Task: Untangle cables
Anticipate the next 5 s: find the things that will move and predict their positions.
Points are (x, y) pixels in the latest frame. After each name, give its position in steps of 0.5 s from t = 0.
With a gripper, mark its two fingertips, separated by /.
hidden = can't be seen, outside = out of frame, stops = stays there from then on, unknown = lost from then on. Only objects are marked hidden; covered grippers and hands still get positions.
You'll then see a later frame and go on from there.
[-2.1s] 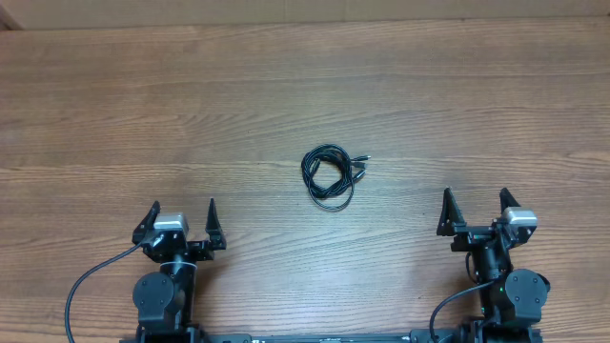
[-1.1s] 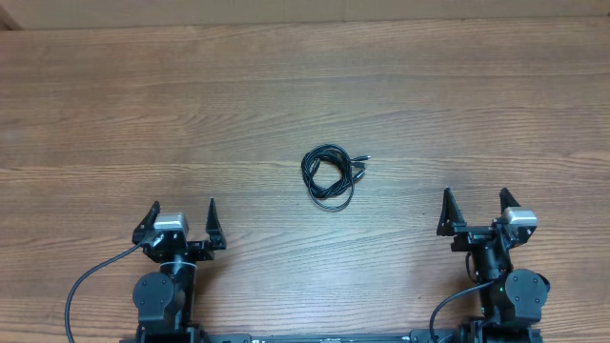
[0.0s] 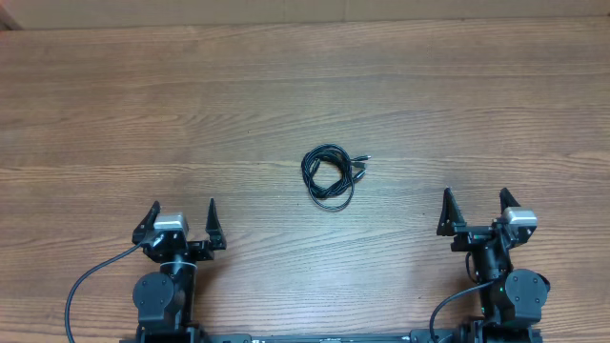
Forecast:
black coiled cable bundle: (332, 175) (332, 175) (332, 175) (332, 175) (332, 175) (332, 175) (327, 178) (320, 182) (313, 186) (308, 180) (288, 171)
robot's left gripper: (161, 203)/(211, 201) (175, 198)/(226, 204) (200, 205)/(247, 219) (213, 170)/(254, 170) (283, 114)/(309, 123) (304, 138)/(326, 160) (316, 156)/(317, 157) (273, 170)/(303, 168) (277, 186)/(293, 189) (285, 178)/(285, 178) (263, 155)/(263, 155)

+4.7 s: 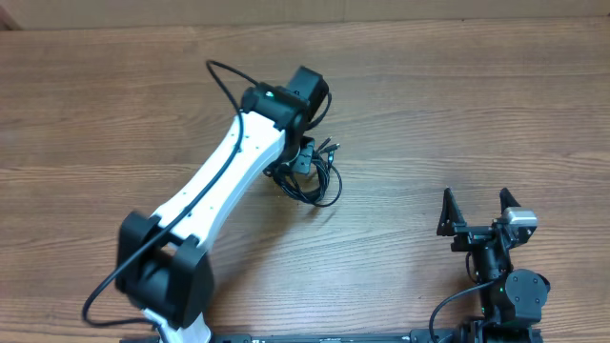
black coiled cable bundle: (306, 176) (280, 168) (245, 218) (272, 204) (289, 198) (288, 205) (288, 211) (289, 209) (298, 212) (303, 212) (324, 182)
robot's left gripper: (283, 167)/(283, 167) (234, 156)/(235, 156) (209, 229)/(209, 229) (255, 212)/(255, 212) (258, 207)/(258, 207) (250, 202)/(250, 202) (252, 213)/(252, 213) (259, 214)/(259, 214) (273, 220)/(273, 220) (275, 221)/(282, 216) (233, 206)/(274, 194)
robot's right gripper: (449, 190)/(500, 189) (428, 198)/(456, 194) (405, 225)/(405, 222) (390, 231)/(390, 226) (329, 226)/(334, 226) (323, 227)/(323, 227) (317, 226)/(340, 225) (326, 231)/(335, 243) (318, 216)/(320, 224) (319, 220)/(319, 221) (315, 210)/(315, 210)

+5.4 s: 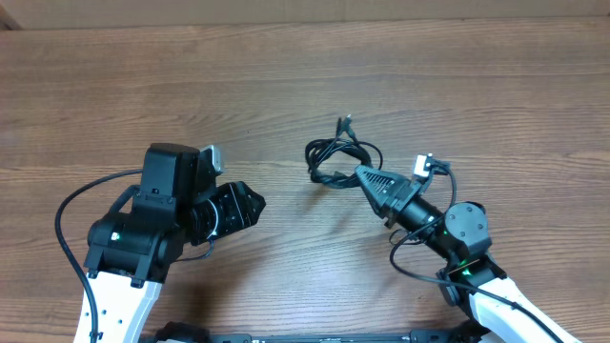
black coiled cable bundle: (340, 159) (333, 173) (337, 168) (339, 167) (322, 202) (315, 217) (316, 218) (306, 209) (294, 198) (309, 212) (307, 209)
robot's left gripper: (241, 212)/(264, 202) (263, 221)/(274, 187) (307, 200)/(315, 178) (313, 170)/(314, 166) (279, 185)/(294, 176) (274, 205)/(287, 204) (298, 223)/(299, 223) (273, 204)/(273, 204) (283, 208)/(283, 208) (300, 221)/(300, 221) (295, 218)/(295, 218)
robot's right gripper: (357, 171)/(357, 171) (352, 181)/(352, 181) (353, 179)/(353, 180) (352, 181)/(352, 181) (339, 211)/(339, 211) (337, 225)/(337, 225) (335, 225)/(335, 225) (332, 228)/(344, 221) (313, 232)/(325, 234) (316, 215)/(326, 218) (309, 227)/(322, 227)

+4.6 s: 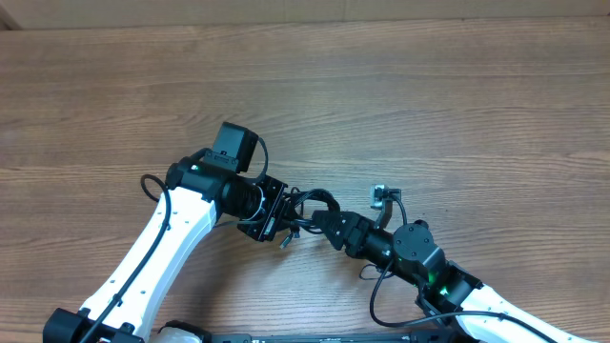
black coiled cable bundle: (309, 212) (307, 209) (314, 204) (321, 197) (326, 189) (331, 194) (330, 179) (327, 182) (331, 182) (343, 145) (341, 141)
robot's left gripper: (299, 221)/(299, 220) (297, 219)/(297, 218) (302, 219)/(302, 219) (315, 221)/(315, 221) (323, 219)/(323, 219) (328, 224)/(329, 224) (313, 193)/(313, 192) (313, 188)/(313, 187) (321, 190)/(321, 190) (339, 141)/(339, 141) (326, 152)/(326, 152)
robot's right gripper: (315, 215)/(326, 218) (311, 226)/(323, 226) (319, 225)/(329, 227) (323, 219)/(333, 223) (331, 196)/(342, 205) (359, 194)/(366, 200) (358, 216)/(370, 223) (328, 217)/(351, 228) (340, 194)/(343, 230) (345, 208)/(364, 237) (344, 243)/(369, 242)

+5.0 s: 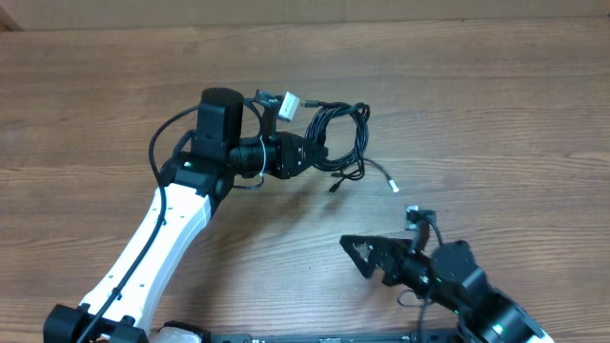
black coiled cable bundle: (341, 141) (340, 181) (338, 221) (355, 191) (362, 179) (358, 179) (331, 180) (307, 185) (307, 195) (308, 200) (307, 195)
robot's left gripper: (326, 152)/(326, 152) (312, 214)/(312, 214) (321, 227)/(321, 227) (280, 168)/(310, 177) (321, 171)/(347, 161) (348, 173)/(349, 172) (293, 157)/(293, 157) (305, 175)/(305, 176) (305, 191)/(305, 191) (307, 194)/(307, 194) (291, 166)/(291, 166)
robot's right gripper: (344, 243)/(369, 242) (388, 237)/(429, 222) (343, 208)/(365, 197) (379, 169)/(380, 169) (374, 168)/(375, 168) (369, 169)/(369, 170) (356, 180)/(379, 183) (329, 188)/(352, 174) (323, 181)/(345, 166) (334, 179)/(334, 179) (349, 194)/(349, 194)

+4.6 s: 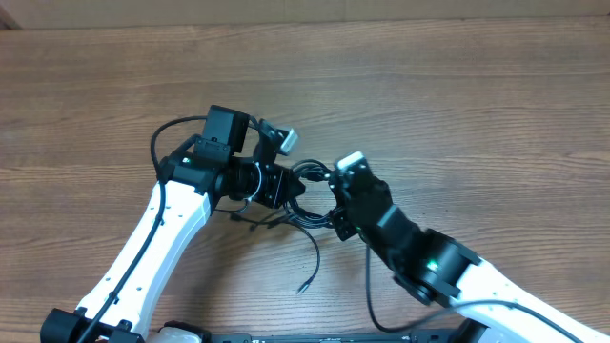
black coiled cable bundle: (308, 201) (307, 193) (306, 185) (304, 179) (304, 176) (306, 172) (324, 182) (332, 188) (318, 189) (305, 191) (304, 191)
robot's left gripper: (302, 188)/(302, 189) (300, 169)/(301, 169) (311, 174)/(311, 174) (289, 165)/(289, 164) (291, 170)/(291, 169) (281, 160)/(282, 160) (324, 181)/(324, 181) (331, 187)/(331, 187) (328, 182)/(328, 182) (287, 165)/(287, 165) (272, 163)/(272, 163)
robot's right gripper: (335, 184)/(335, 184) (358, 187)/(361, 187) (335, 192)/(360, 191) (310, 212)/(338, 213) (277, 202)/(298, 201) (318, 214)/(319, 214) (339, 183)/(339, 183) (328, 167)/(328, 167) (324, 167)/(352, 177) (369, 184)/(399, 199) (303, 239)/(343, 225)

